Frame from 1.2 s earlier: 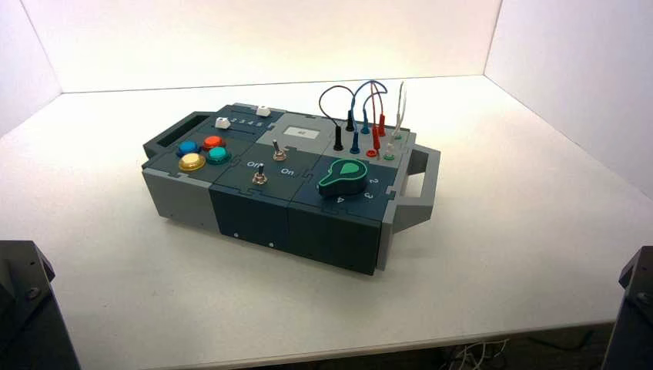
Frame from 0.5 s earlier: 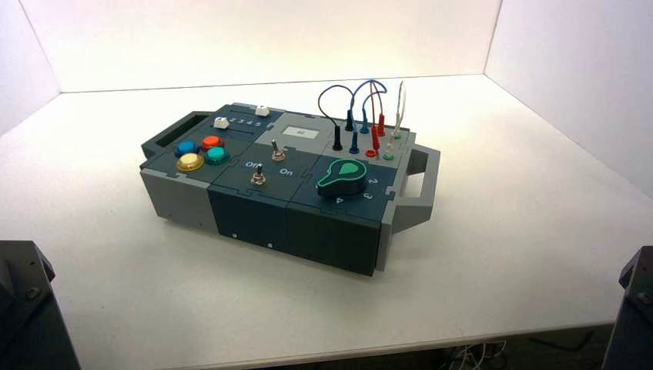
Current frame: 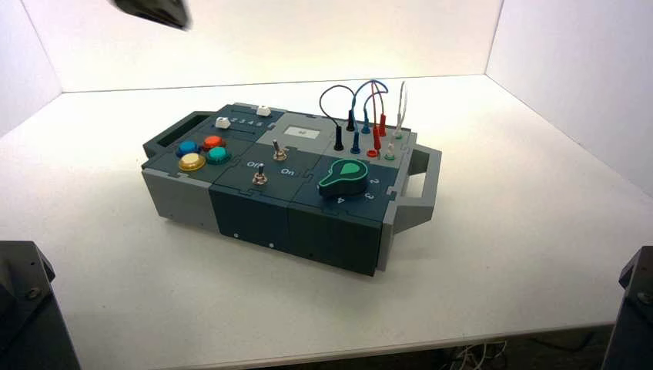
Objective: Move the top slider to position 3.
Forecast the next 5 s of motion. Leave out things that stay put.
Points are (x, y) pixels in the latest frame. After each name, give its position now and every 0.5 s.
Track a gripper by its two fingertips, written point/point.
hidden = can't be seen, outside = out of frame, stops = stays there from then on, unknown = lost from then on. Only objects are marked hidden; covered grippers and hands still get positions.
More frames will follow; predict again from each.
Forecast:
robot's left gripper: (162, 11)/(162, 11) (249, 48)/(249, 48) (262, 88)/(262, 88) (275, 101)/(275, 101) (277, 96)/(277, 96) (273, 101)/(273, 101) (271, 105)/(271, 105) (266, 105)/(266, 105) stops

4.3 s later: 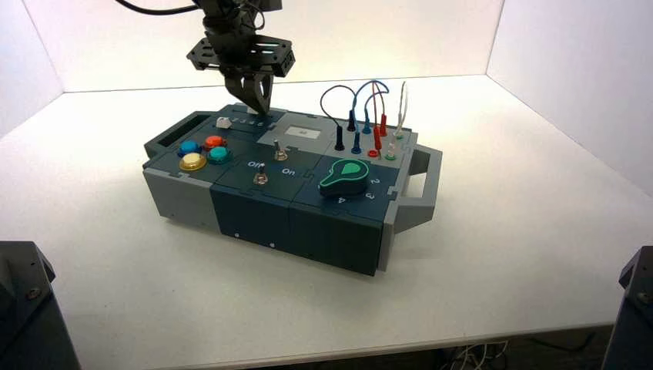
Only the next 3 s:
robot's left gripper: (263, 105)/(263, 105) (263, 105)/(263, 105) (262, 105)/(262, 105) (261, 105)/(261, 105) (260, 105)/(260, 105) (287, 102)/(287, 102) unknown

